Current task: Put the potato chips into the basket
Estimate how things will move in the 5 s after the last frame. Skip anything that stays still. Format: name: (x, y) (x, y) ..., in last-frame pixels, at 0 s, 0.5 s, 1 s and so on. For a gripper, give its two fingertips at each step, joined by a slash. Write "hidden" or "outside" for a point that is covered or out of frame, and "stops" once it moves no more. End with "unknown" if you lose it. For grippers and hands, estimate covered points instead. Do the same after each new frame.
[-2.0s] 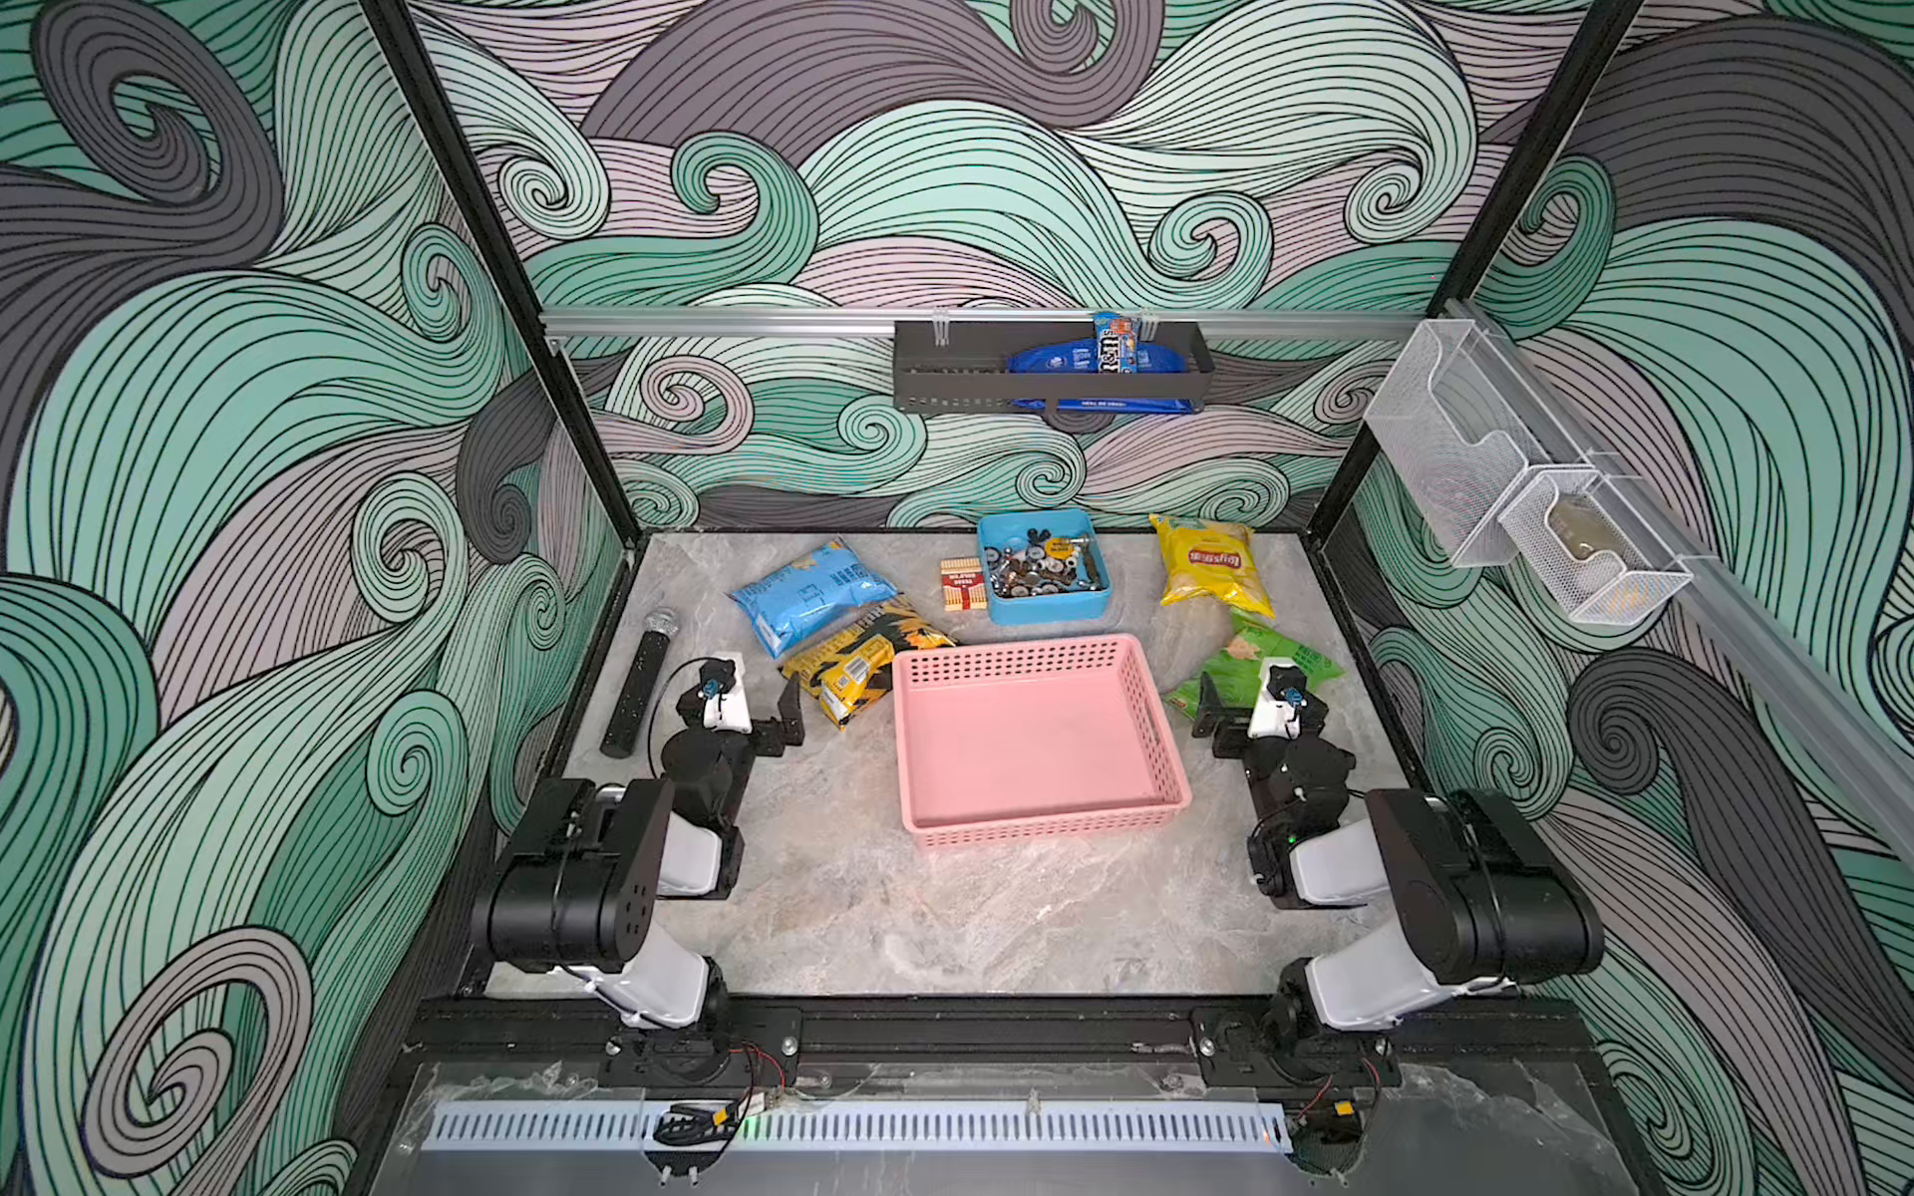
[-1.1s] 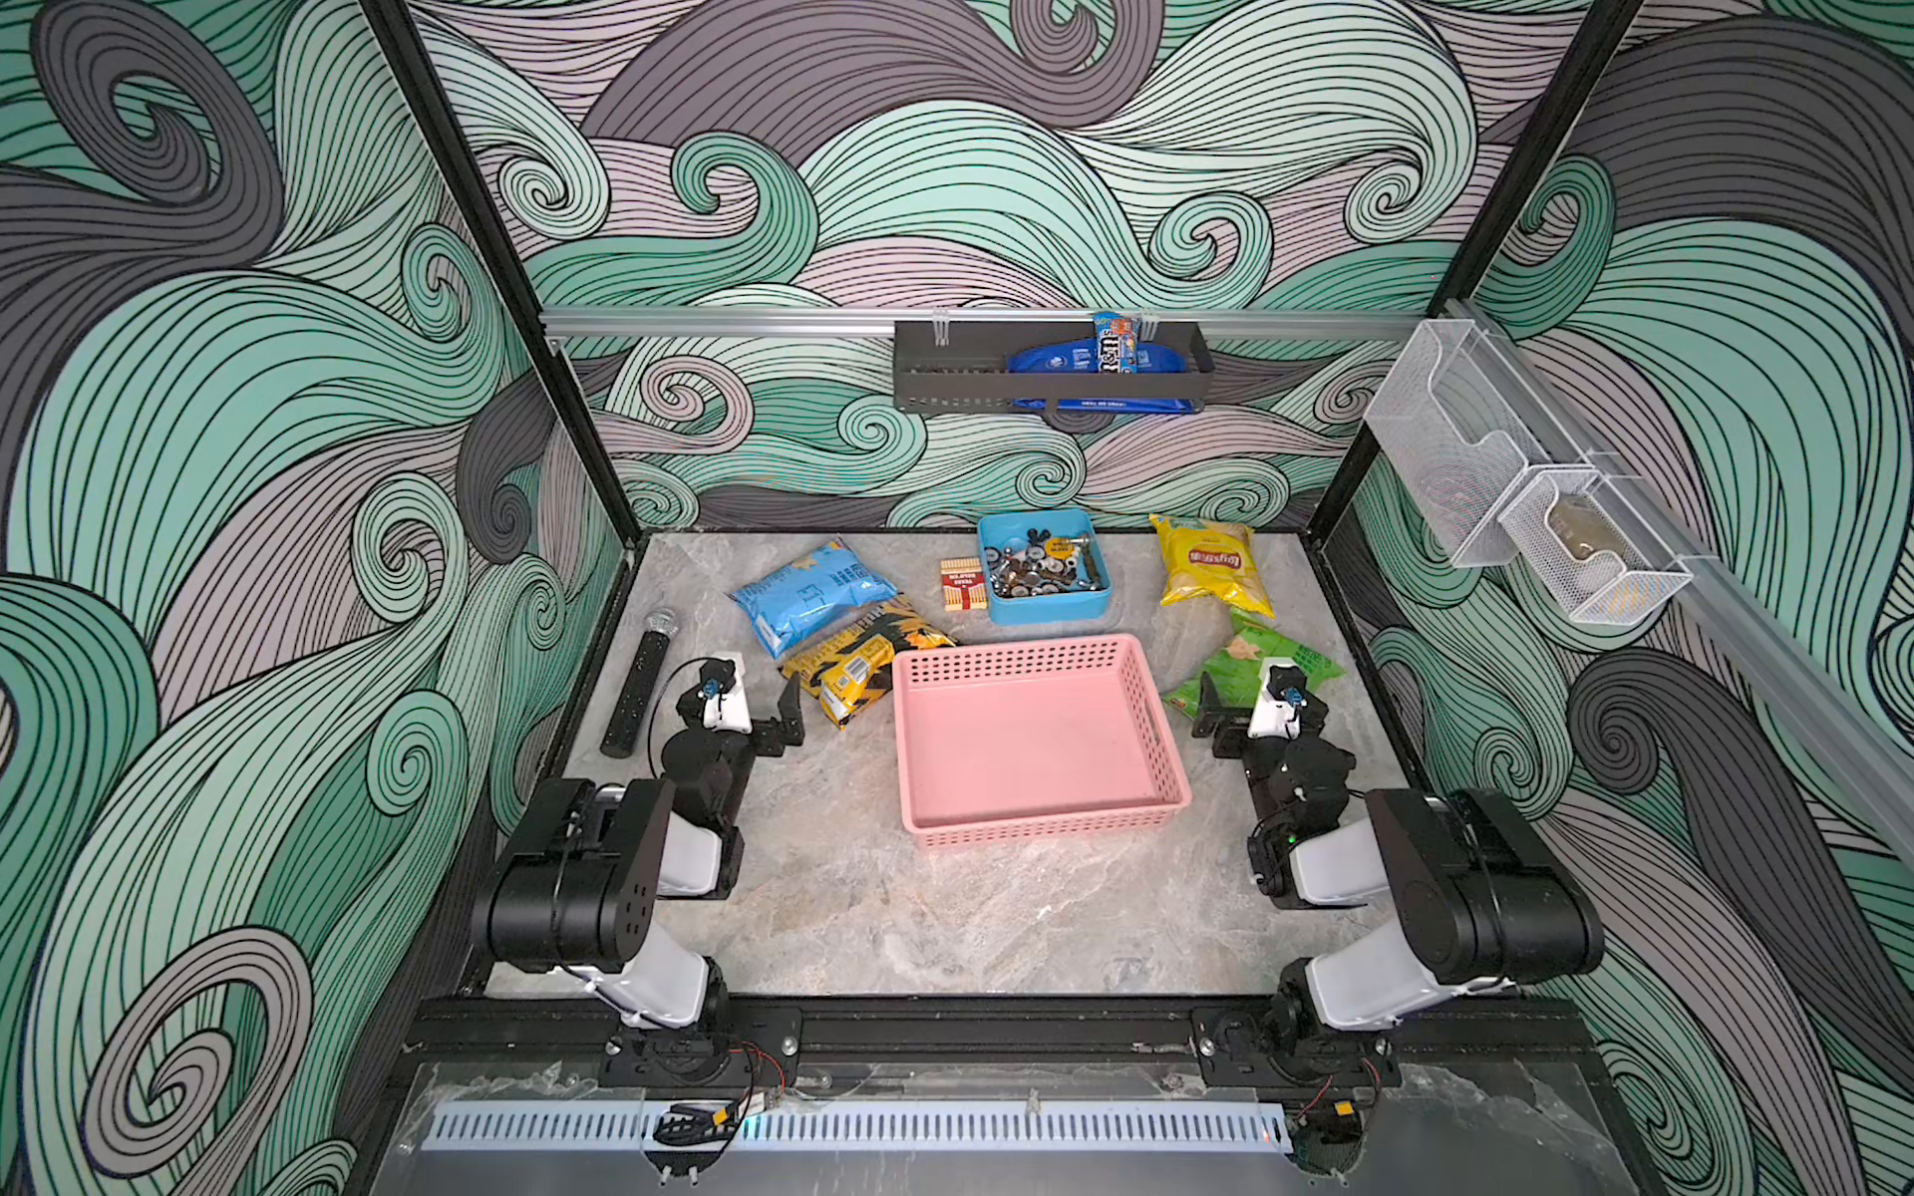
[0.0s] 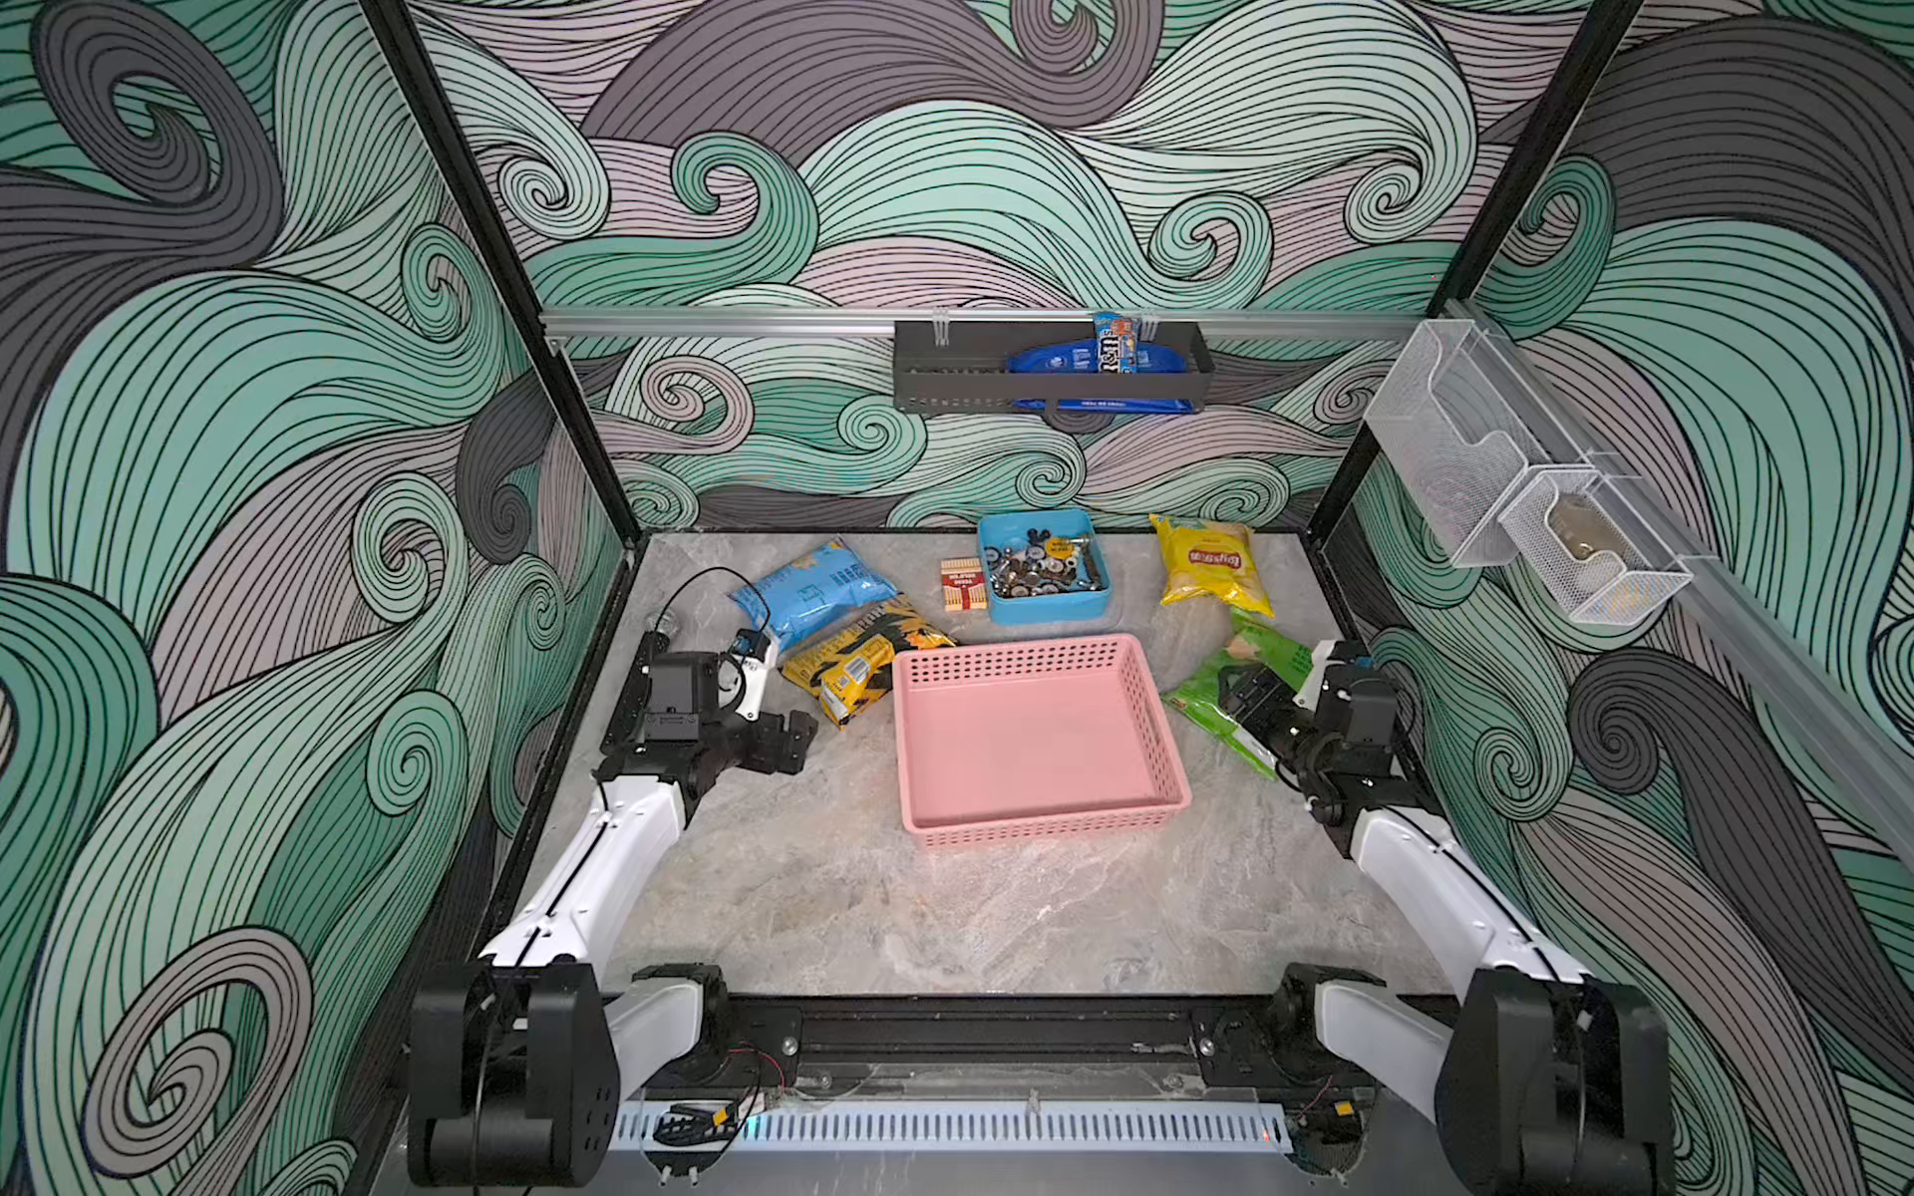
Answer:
green chip bag: (1250, 682) (1250, 682) (1250, 682) (1250, 682) (1267, 685) (1235, 667) (1106, 622) (1022, 684) (990, 716) (996, 706) (1008, 706)
left gripper: (781, 715)/(813, 721) (790, 715)/(821, 723) (793, 715)/(822, 724) (793, 715)/(822, 724) (793, 715)/(822, 724) (793, 715)/(822, 724) (793, 715)/(822, 724) (861, 700)/(887, 730) (924, 706)/(940, 743) (936, 718)/(942, 730) (945, 703)/(948, 715)
right gripper: (1220, 691)/(1241, 664) (1237, 726)/(1267, 704) (1243, 738)/(1279, 719) (1247, 739)/(1280, 724) (1261, 730)/(1280, 718) (1256, 682)/(1265, 664) (1147, 623)/(1156, 611) (1060, 671)/(1069, 661) (1022, 698)/(1031, 689) (1020, 700)/(1032, 688) (1077, 652)/(1086, 634)

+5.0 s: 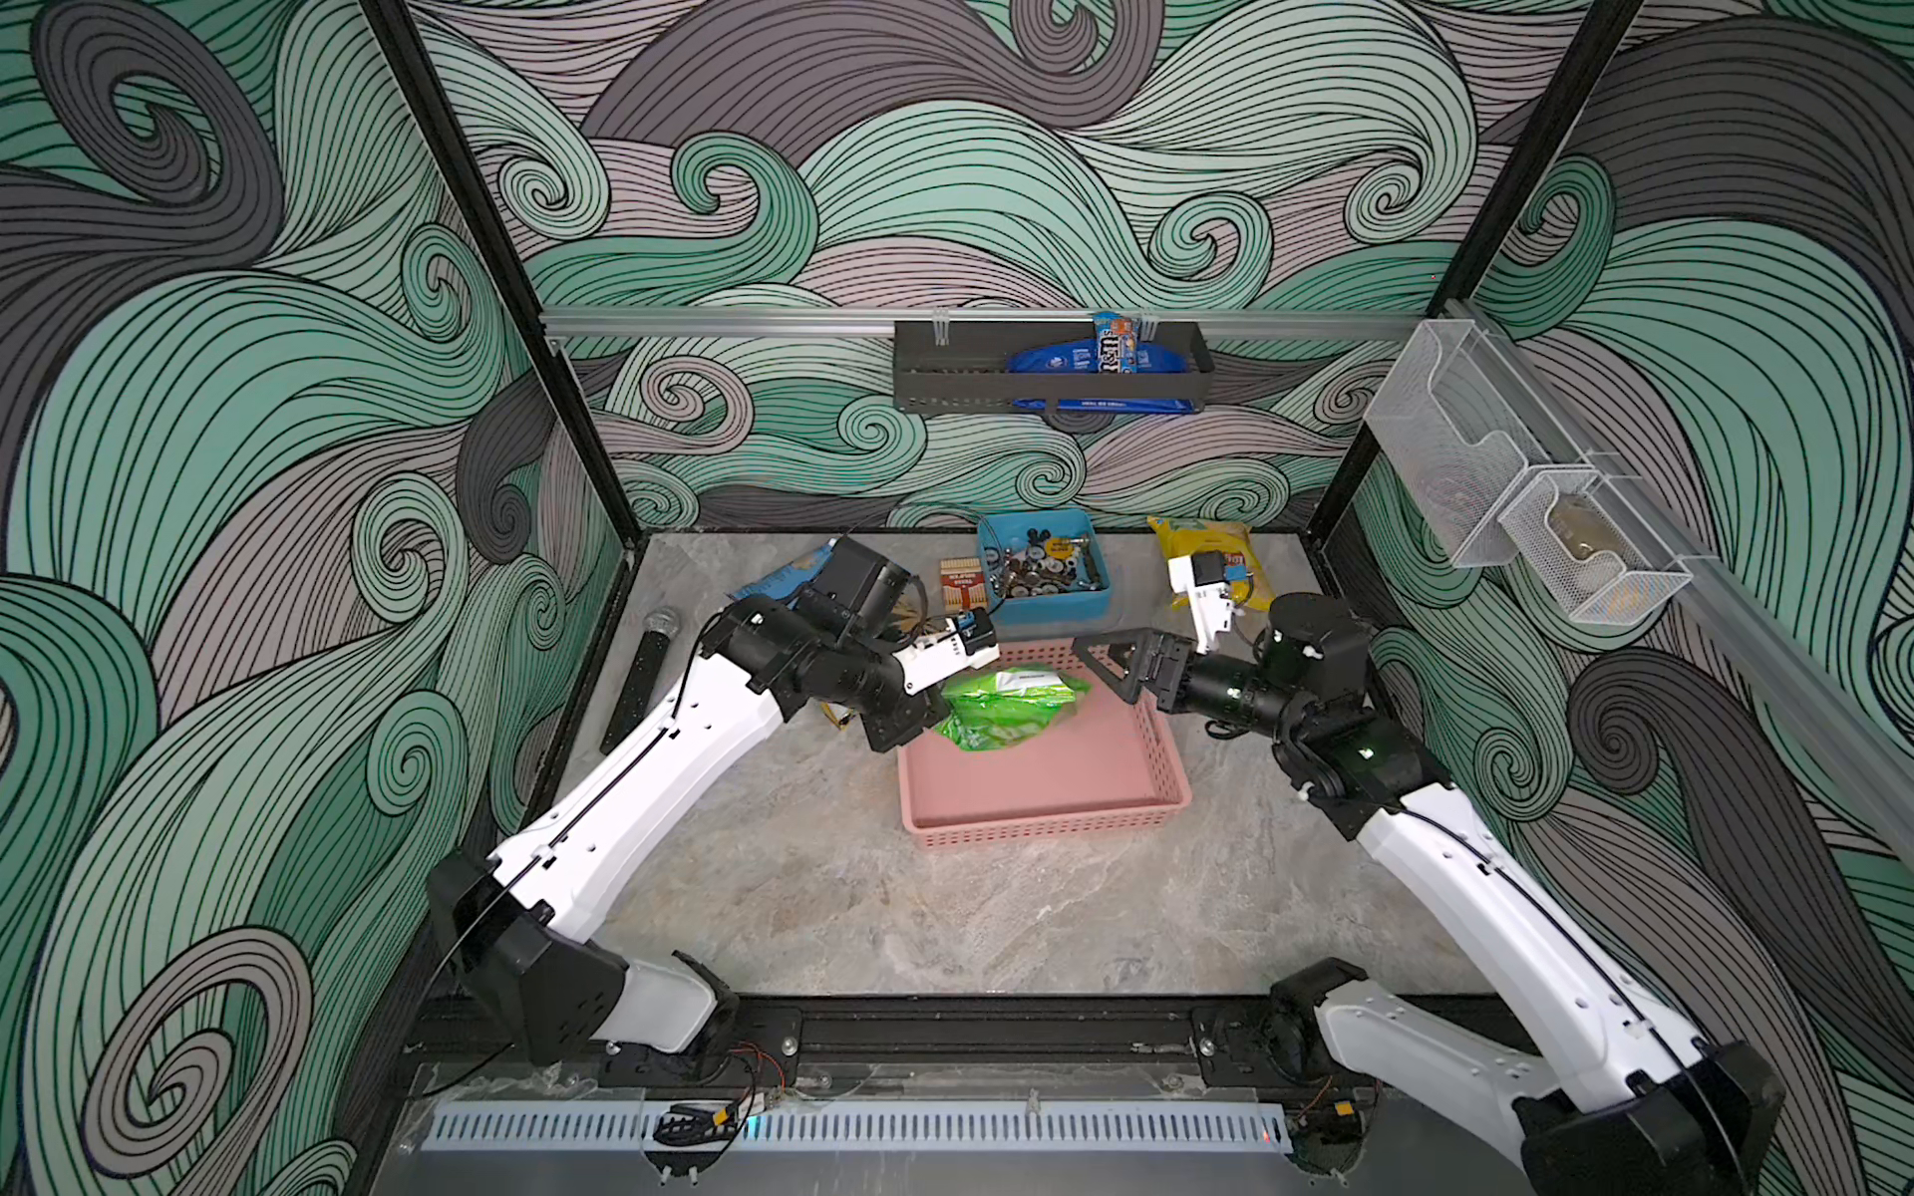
green chip bag: (1008, 706) (1014, 730) (1014, 745) (1002, 747) (985, 719) (981, 712) (981, 712) (990, 704) (1004, 733) (988, 748) (990, 750)
left gripper: (945, 703)/(948, 715) (960, 727)/(954, 739) (964, 739)/(957, 749) (955, 722)/(943, 738) (921, 655)/(900, 691) (860, 709)/(860, 733) (840, 740)/(849, 756) (840, 742)/(849, 756) (841, 742)/(850, 756) (846, 744)/(855, 759) (865, 760)/(874, 777)
right gripper: (1077, 652)/(1086, 634) (1095, 667)/(1113, 652) (1085, 702)/(1103, 686) (1072, 713)/(1090, 696) (1059, 719)/(1077, 701) (1025, 723)/(1041, 703) (1023, 719)/(1033, 705) (1034, 710)/(1042, 701) (1039, 736)/(1050, 726) (1027, 734)/(1045, 719) (1044, 735)/(1056, 718)

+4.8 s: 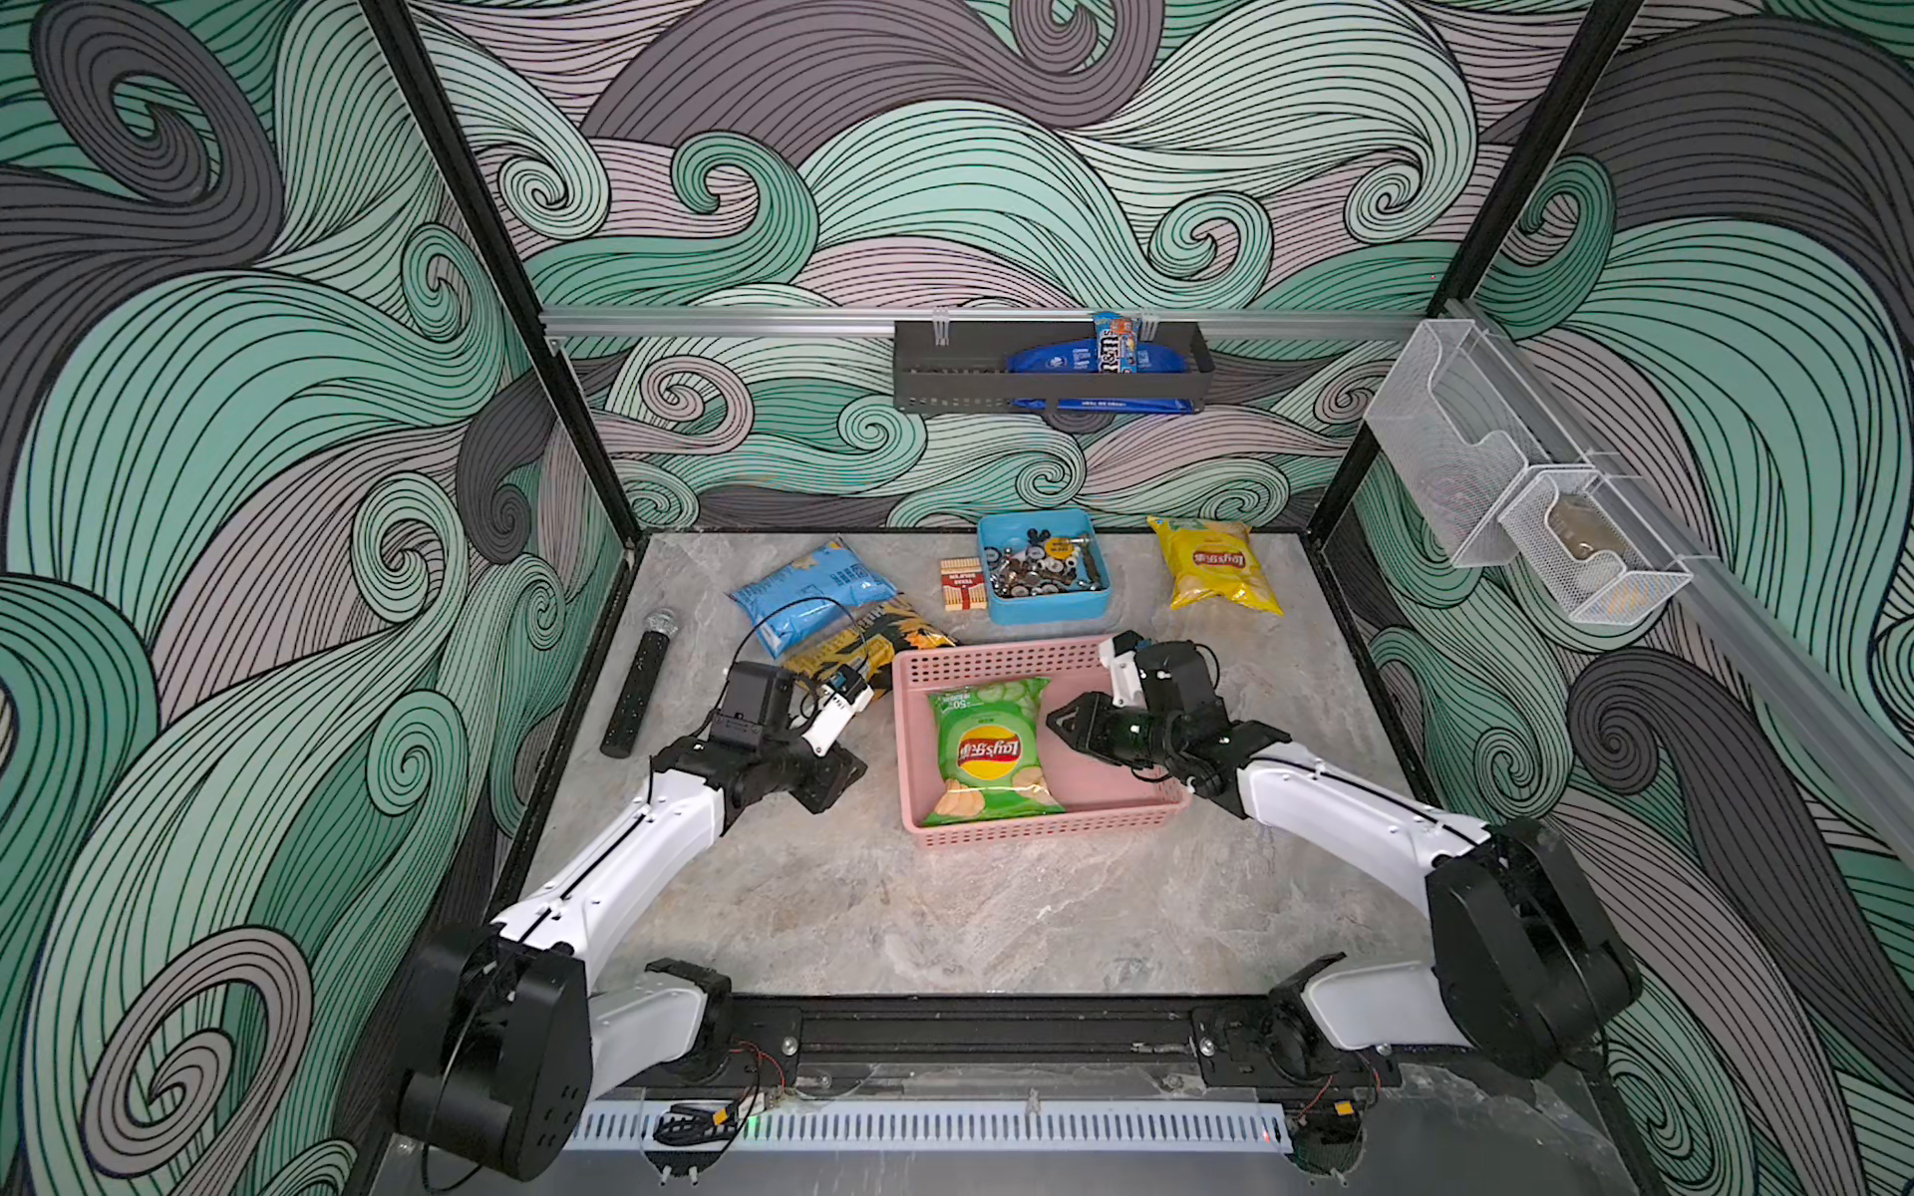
left gripper: (855, 750)/(864, 768) (879, 774)/(888, 789) (882, 783)/(891, 798) (859, 754)/(868, 769) stops
right gripper: (1047, 721)/(1065, 706) (1041, 756)/(1044, 735) (1010, 762)/(1013, 741) (1062, 706)/(1071, 687) (1175, 624)/(1196, 608) (1210, 580)/(1232, 563) (1214, 580)/(1235, 559) (1226, 589)/(1250, 571) (1224, 591)/(1245, 573) (1228, 586)/(1246, 571) (1239, 576)/(1253, 565)

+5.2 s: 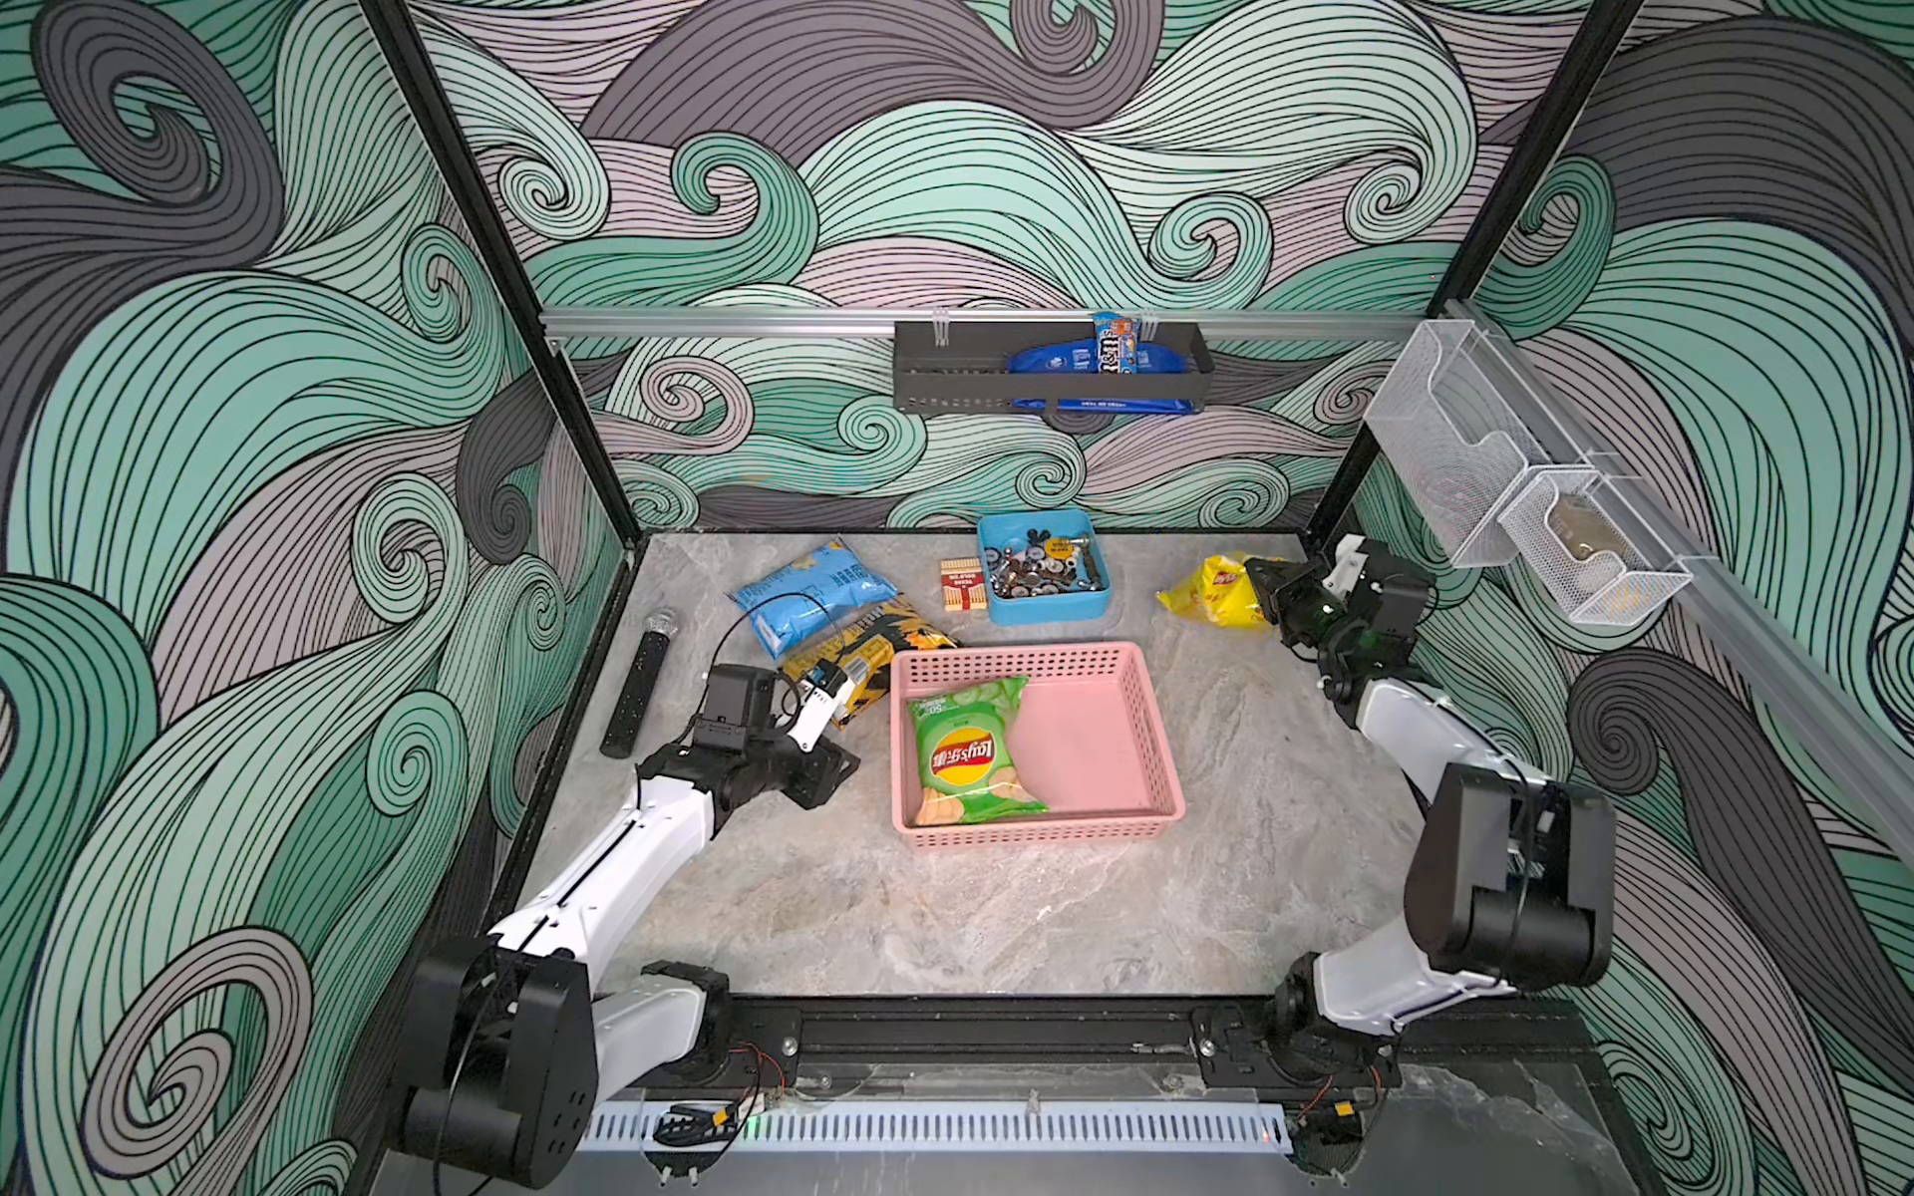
yellow chip bag: (1217, 592) (1160, 639) (1104, 687) (1085, 701) (1078, 709) (1089, 753) stops
left gripper: (849, 747)/(858, 762) (849, 747)/(858, 762) (849, 747)/(858, 762) (849, 747)/(858, 762) (849, 747)/(858, 762) (849, 747)/(858, 762) (849, 747)/(858, 762) (848, 746)/(857, 760) (836, 726)/(849, 741) (830, 686)/(849, 702) (844, 714)/(865, 738)
right gripper: (1247, 571)/(1259, 562) (1184, 621)/(1196, 612) (1121, 671)/(1132, 662) (1102, 684)/(1115, 675) (1098, 687)/(1113, 678) (1105, 709)/(1121, 697) (1078, 762)/(1091, 744) (1061, 785)/(1068, 767) (1060, 749)/(1072, 732) (1069, 721)/(1084, 709) (1083, 724)/(1098, 712)

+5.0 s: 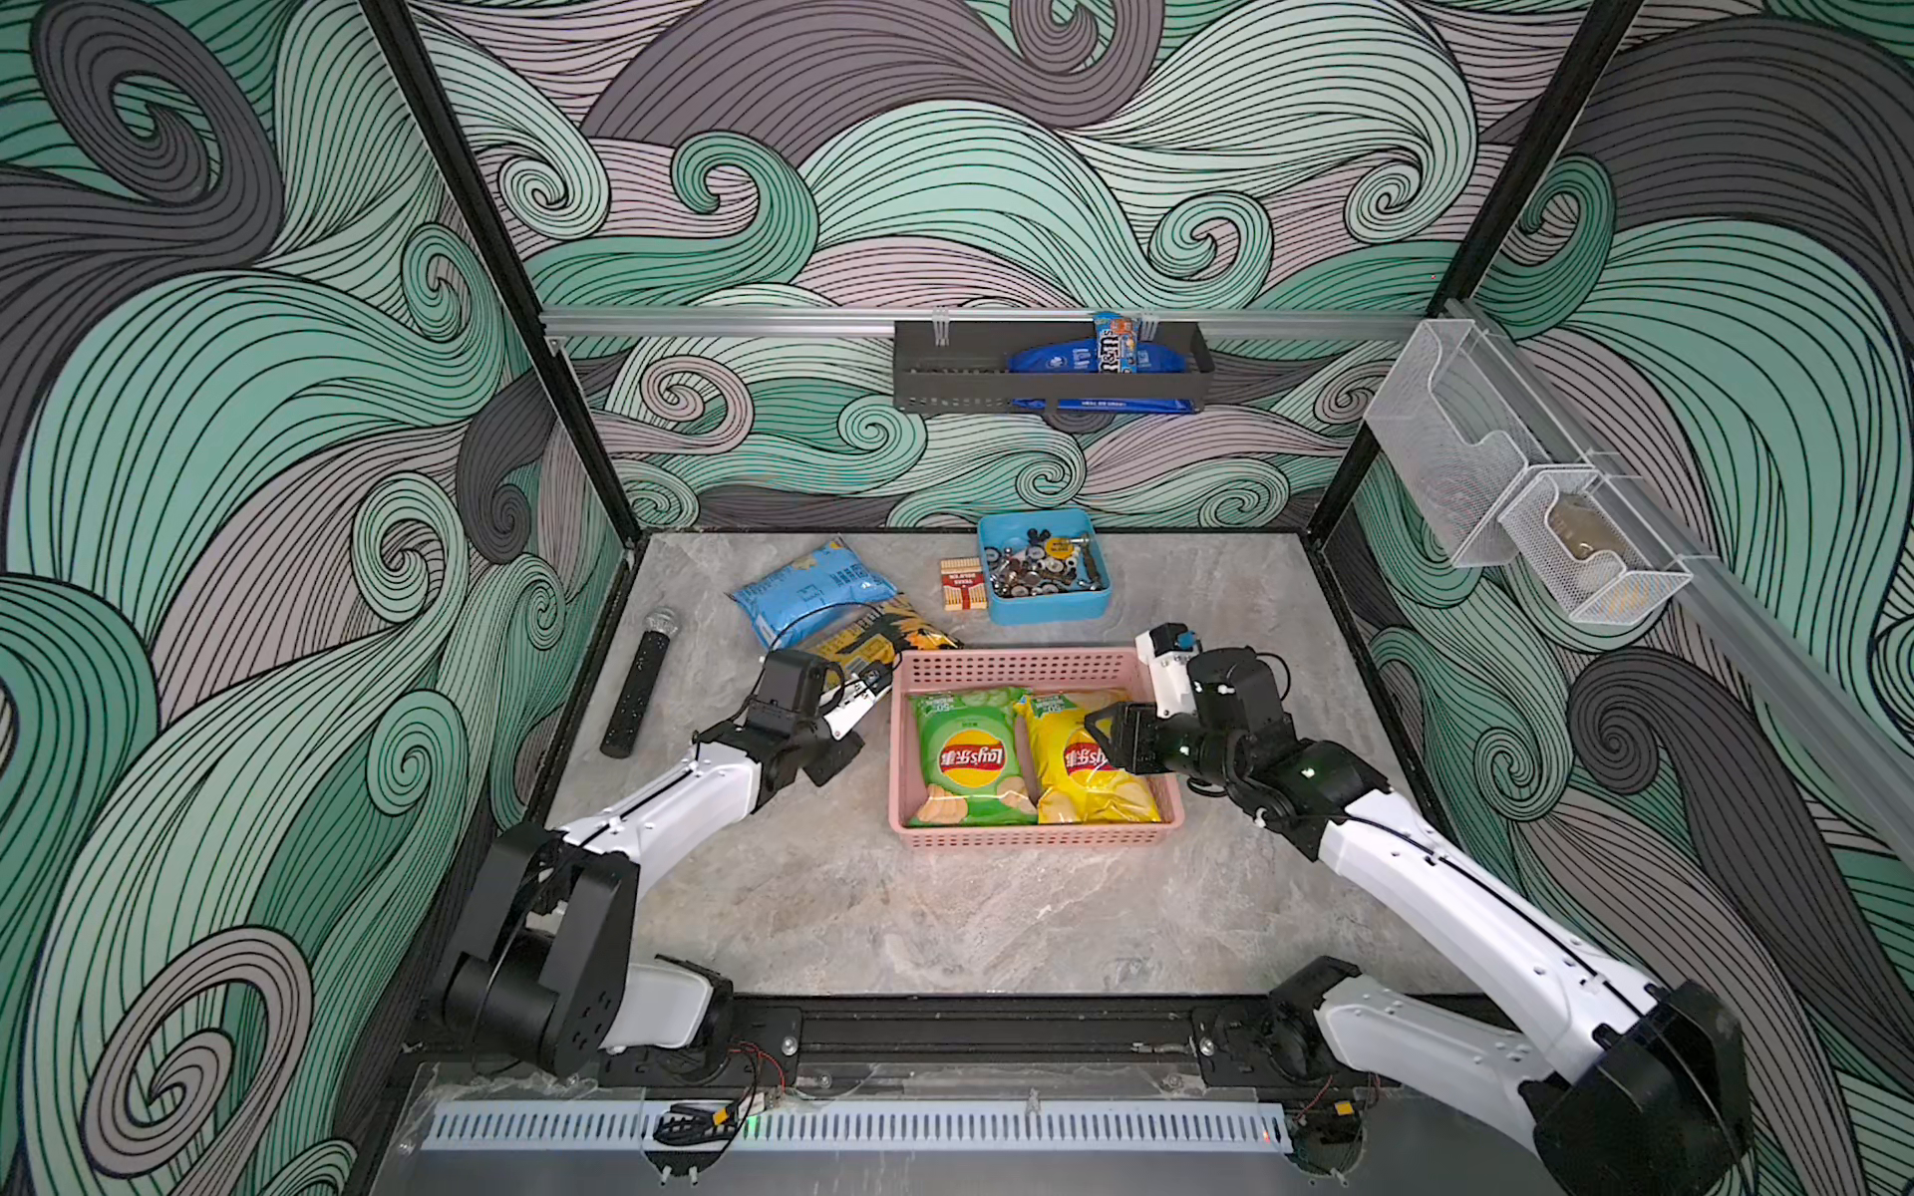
black and orange chip bag: (861, 655) (868, 646) (881, 638) (896, 631) (925, 628) (943, 664) (937, 686) (942, 682) (950, 676) (954, 718) (948, 748)
left gripper: (843, 715)/(864, 739) (849, 705)/(867, 729) (855, 681)/(865, 698) (853, 633)/(858, 646) (864, 605)/(867, 617) (883, 620)/(883, 631) (888, 633)/(888, 645) (885, 628)/(885, 640) (882, 614)/(882, 626) (913, 632)/(910, 644) (932, 662)/(926, 671)
right gripper: (1083, 724)/(1097, 712) (1087, 727)/(1102, 713) (1085, 727)/(1101, 714) (1075, 727)/(1092, 710) (1061, 724)/(1081, 706) (1022, 721)/(1049, 698) (997, 734)/(1024, 708) (999, 738)/(1020, 723) (1010, 736)/(1023, 726) (988, 797)/(998, 785) (945, 840)/(954, 828)

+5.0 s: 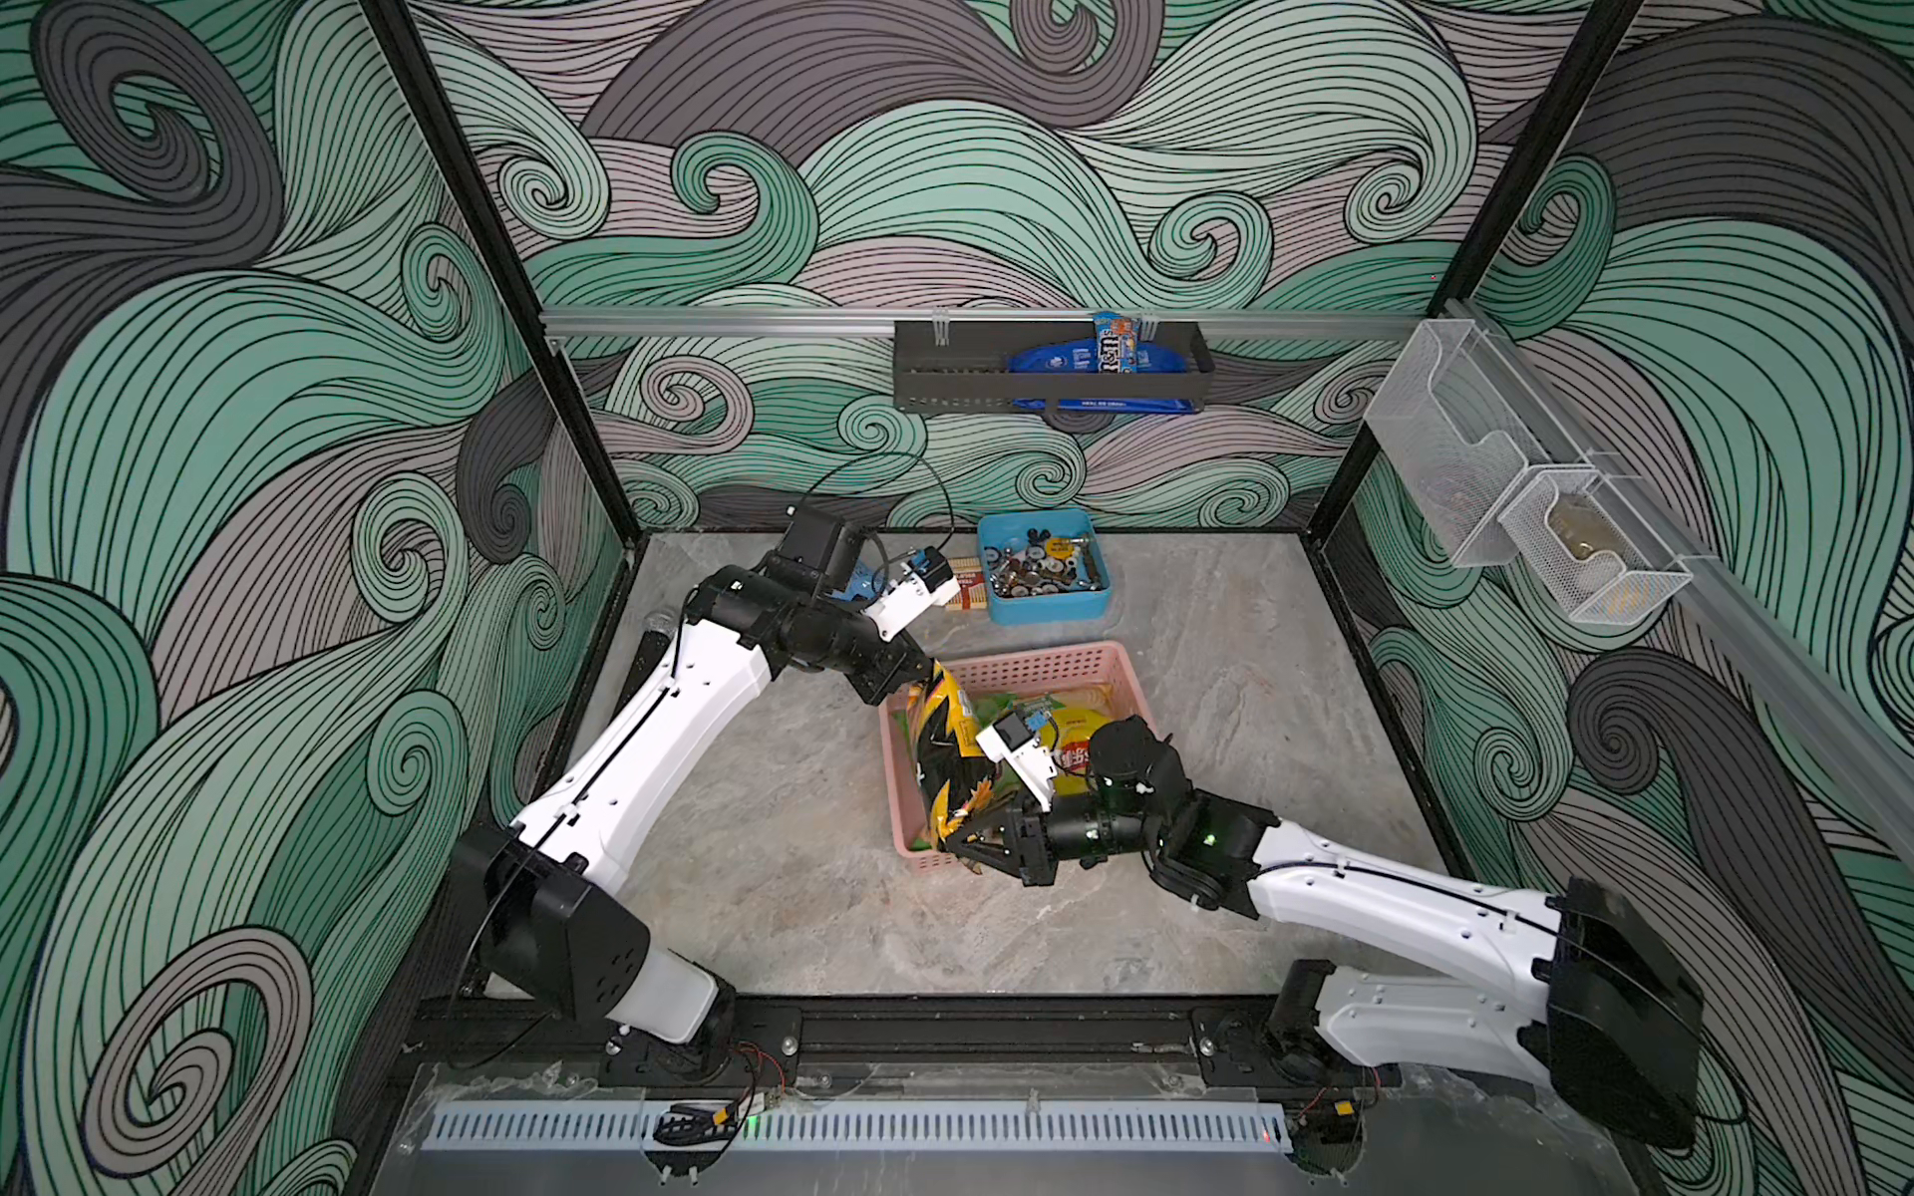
black and orange chip bag: (948, 750) (933, 739) (926, 729) (912, 724) (909, 721) (921, 721) (936, 728) (937, 753) (950, 753) (976, 751) (984, 750)
left gripper: (933, 664)/(927, 673) (924, 643)/(918, 652) (919, 625)/(913, 634) (915, 622)/(909, 631) (915, 628)/(909, 637) (939, 631)/(930, 640) (944, 609)/(928, 632) (806, 624)/(795, 650) (815, 697)/(809, 718) (825, 716)/(816, 734) (831, 723)/(822, 741)
right gripper: (942, 843)/(951, 831) (912, 837)/(921, 825) (902, 825)/(911, 813) (882, 819)/(891, 804) (891, 837)/(906, 801) (984, 778)/(1005, 757) (971, 750)/(992, 727) (892, 739)/(906, 720) (938, 778)/(935, 750) (981, 763)/(992, 745) (1020, 701)/(1035, 686)

